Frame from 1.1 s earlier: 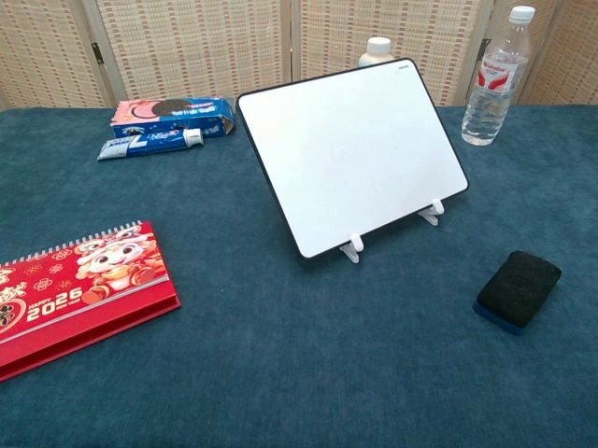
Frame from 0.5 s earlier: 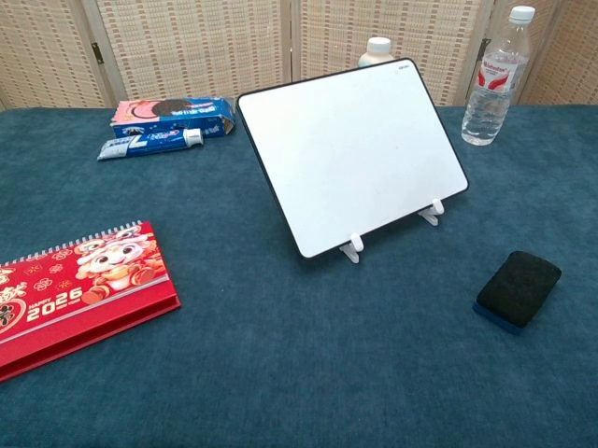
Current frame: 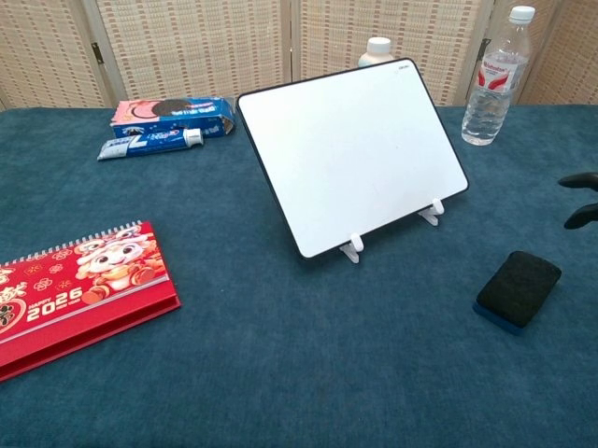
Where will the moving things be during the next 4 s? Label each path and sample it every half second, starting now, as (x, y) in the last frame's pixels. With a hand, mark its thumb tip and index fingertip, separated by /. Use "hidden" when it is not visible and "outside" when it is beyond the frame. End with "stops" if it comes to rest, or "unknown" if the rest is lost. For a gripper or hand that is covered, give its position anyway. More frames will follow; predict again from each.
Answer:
black and blue whiteboard eraser: (518, 291) (518, 291) (529, 296) (527, 230) (434, 158) (385, 135) (372, 138) stops
five-fingered robot hand: (596, 291)/(566, 226) (567, 313)/(495, 250) (554, 313)/(505, 275) (544, 252)/(506, 209) (441, 181)/(422, 136) (393, 157)/(376, 108) (382, 160)/(359, 92) (405, 173)/(376, 82) (497, 203)/(462, 93)

